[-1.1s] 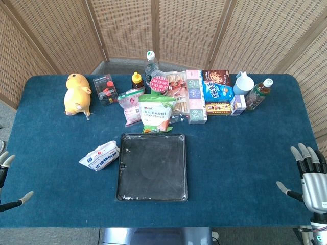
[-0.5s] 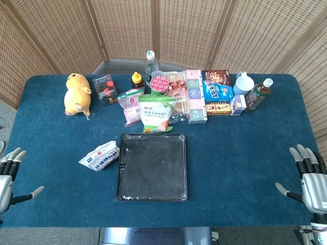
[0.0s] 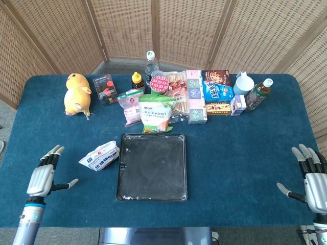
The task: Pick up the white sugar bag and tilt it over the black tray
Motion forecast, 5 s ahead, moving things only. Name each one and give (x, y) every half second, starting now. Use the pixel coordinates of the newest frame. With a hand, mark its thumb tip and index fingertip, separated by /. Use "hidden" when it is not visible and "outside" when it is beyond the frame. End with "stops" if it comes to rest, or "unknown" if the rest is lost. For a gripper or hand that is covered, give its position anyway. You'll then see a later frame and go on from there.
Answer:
white sugar bag: (101, 156) (101, 156) (101, 156) (101, 156) (102, 156) (98, 155) (95, 155) (103, 154) (117, 155) (124, 156) (124, 153)
left robot hand: (78, 180)/(64, 147) (95, 175)/(79, 144) (105, 172)/(89, 142) (111, 167)/(96, 138) (109, 163)/(102, 146) (105, 162)/(99, 144) (97, 161)/(97, 142) (95, 158)/(99, 140) (104, 153)/(99, 140) (113, 156)/(110, 145) (112, 153)/(112, 145)
right robot hand: (277, 183)/(292, 148) (278, 184)/(293, 148) (279, 186)/(295, 149) (278, 188)/(293, 150) stops

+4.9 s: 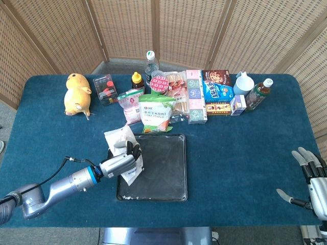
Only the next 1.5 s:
white sugar bag: (125, 154) (120, 150) (116, 148) (108, 141)
left robot hand: (113, 153)/(114, 146) (108, 152)/(104, 141) (106, 153)/(103, 135) (101, 150)/(98, 139)

